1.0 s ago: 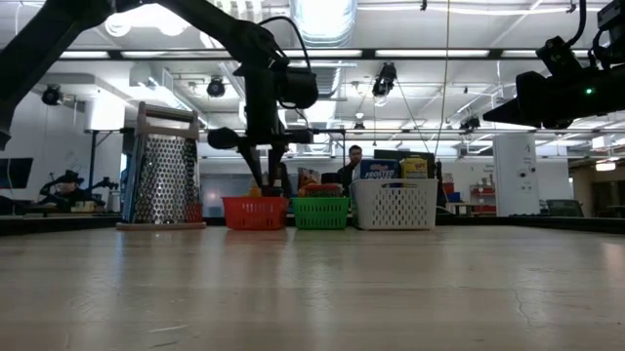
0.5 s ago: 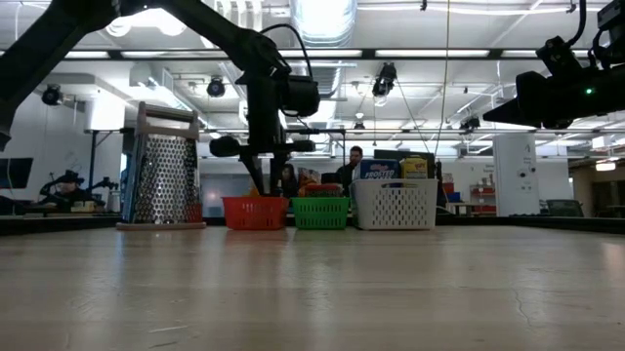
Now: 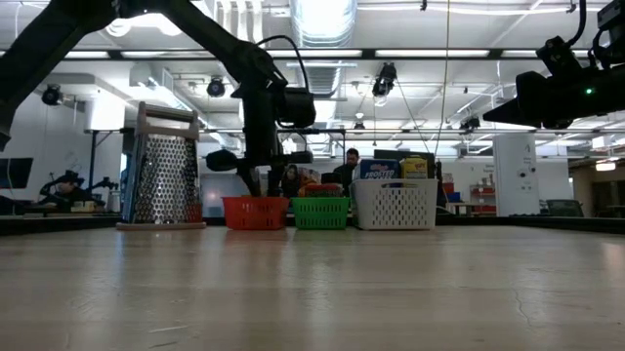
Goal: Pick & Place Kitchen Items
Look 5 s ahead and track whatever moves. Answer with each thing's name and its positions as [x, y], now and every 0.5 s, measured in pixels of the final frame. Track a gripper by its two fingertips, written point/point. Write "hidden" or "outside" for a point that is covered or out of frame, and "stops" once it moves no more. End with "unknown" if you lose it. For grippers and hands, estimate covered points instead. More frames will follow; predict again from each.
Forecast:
robot's left gripper: [265, 192]/[275, 190] [266, 198]/[275, 196] [265, 202]/[275, 200] [265, 202]/[275, 200] [263, 203]/[277, 200] [263, 197]/[279, 194] [265, 159]/[280, 157] [264, 51]/[266, 51] outside outside [155, 51]/[155, 51]

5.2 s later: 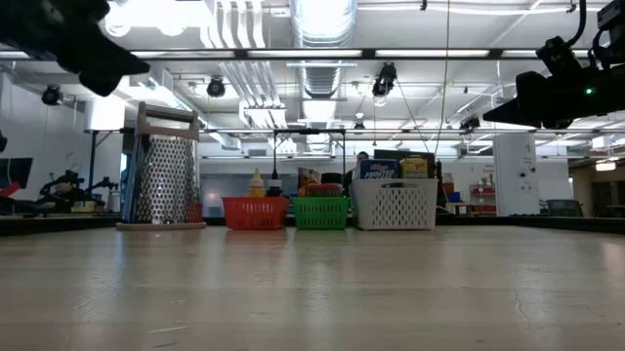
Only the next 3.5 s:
robot's left gripper: [150, 55]/[150, 55] [130, 82]/[130, 81] [138, 82]/[137, 81] stops
robot's right gripper: [484, 117]/[484, 117] [484, 117]/[484, 117] [484, 117]/[484, 117] [484, 117]/[484, 117] [483, 116]/[483, 116] [480, 94]/[480, 94] [478, 99]/[478, 99] [478, 99]/[478, 99]

